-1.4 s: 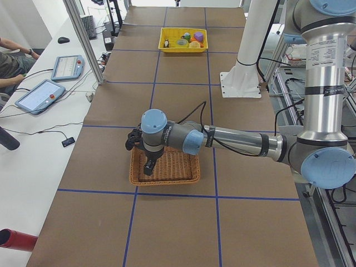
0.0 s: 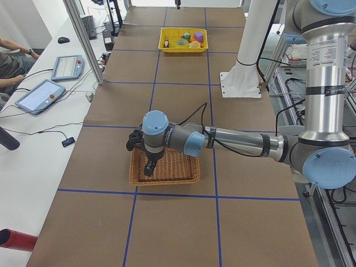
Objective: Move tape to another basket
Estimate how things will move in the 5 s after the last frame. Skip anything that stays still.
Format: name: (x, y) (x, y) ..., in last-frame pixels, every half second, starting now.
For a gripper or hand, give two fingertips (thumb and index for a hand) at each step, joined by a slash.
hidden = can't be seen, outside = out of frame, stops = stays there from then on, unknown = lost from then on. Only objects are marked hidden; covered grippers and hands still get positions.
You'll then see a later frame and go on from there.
human hand on the right: (37, 58)/(41, 58) (37, 58)/(41, 57) (38, 58)/(42, 57) (38, 57)/(42, 56) (39, 55)/(43, 54) (39, 55)/(43, 54) stops
robot's left gripper: (150, 173)/(158, 156) (151, 173)/(159, 157) (151, 175)/(159, 158) (154, 179)/(161, 161) (154, 179)/(161, 162) (154, 179)/(161, 162) (154, 180)/(162, 162) (154, 180)/(162, 162) stops
robot's right gripper: (177, 12)/(175, 8) (176, 15)/(173, 11) (174, 21)/(170, 17) (178, 32)/(172, 29) (180, 39)/(174, 36) (179, 41)/(174, 38) (179, 43)/(174, 40) (179, 45)/(176, 44) (177, 44)/(176, 43) (174, 37)/(173, 36) (175, 36)/(174, 36)

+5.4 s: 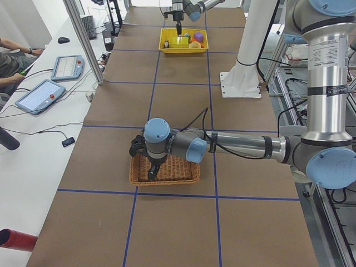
yellow tape roll: (180, 42) (182, 45) (185, 49) (187, 50) (189, 51) (189, 51) (190, 50) (190, 49) (190, 48) (191, 47) (192, 46)
robot's left gripper: (154, 176)/(162, 159) (155, 170)/(162, 152) (157, 140)/(162, 122) (160, 119)/(164, 101) (161, 107)/(167, 90) (158, 109)/(166, 95) (168, 103)/(172, 88) (176, 83)/(176, 68) (184, 62)/(180, 47) (188, 52)/(184, 39) (189, 50)/(186, 36)
robot's right gripper: (178, 42)/(178, 43) (180, 50)/(181, 51) (184, 53)/(184, 54) (186, 54)/(186, 55) (188, 54)/(188, 56) stops

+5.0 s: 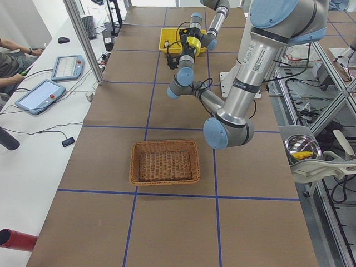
yellow tape roll: (192, 46) (194, 46) (196, 46) (198, 46) (197, 46) (196, 47) (193, 48) (176, 53) (157, 70) (139, 92) (134, 117)
robot's left gripper: (189, 50)/(186, 36) (194, 49)/(190, 35) (194, 47)/(191, 34) (194, 45)/(192, 37) (194, 43)/(193, 38) (194, 42)/(193, 39) (193, 43)/(192, 39) (176, 48)/(175, 44) (157, 63)/(156, 59) (139, 85)/(139, 81) (132, 112)/(132, 108)
robot's right gripper: (189, 52)/(190, 55) (191, 52)/(192, 55) (194, 53)/(195, 56) (196, 53)/(197, 55) (196, 52)/(197, 55) (195, 48)/(197, 57) (192, 44)/(194, 56) (183, 44)/(183, 54) (172, 44)/(170, 51) (170, 41)/(168, 43) (167, 33)/(164, 31)

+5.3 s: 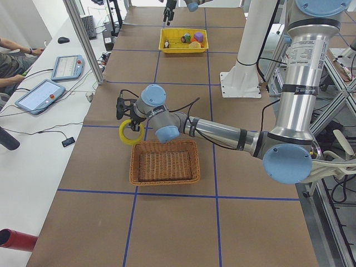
yellow tape roll: (132, 132) (139, 146) (151, 154) (158, 158) (160, 160) (160, 161) stops
robot's left gripper: (131, 125)/(131, 121) (140, 140)/(140, 136) (153, 149)/(153, 146) (157, 152)/(157, 148) (160, 155)/(160, 151) (159, 156)/(159, 153) (160, 156)/(160, 153) (160, 156)/(160, 149) (154, 143)/(155, 133) (146, 145)/(148, 134) (142, 155)/(146, 142)
robot's right gripper: (166, 27)/(163, 24) (168, 23)/(165, 19) (170, 21)/(167, 17) (171, 20)/(168, 16) (171, 20)/(168, 16) (171, 20)/(168, 16) (171, 20)/(168, 16) (171, 19)/(168, 15) (170, 14)/(167, 10) (171, 7)/(168, 3) (173, 7)/(170, 2)

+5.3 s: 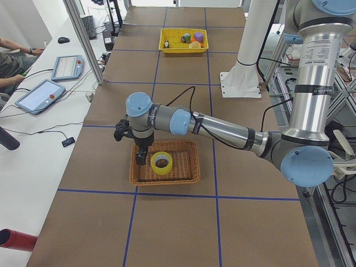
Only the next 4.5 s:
robot's left gripper: (144, 163)/(150, 146) (151, 164)/(156, 146) (158, 168)/(163, 150) (162, 172)/(166, 154) (163, 170)/(168, 152) (165, 169)/(169, 150) (163, 166)/(168, 148) stops

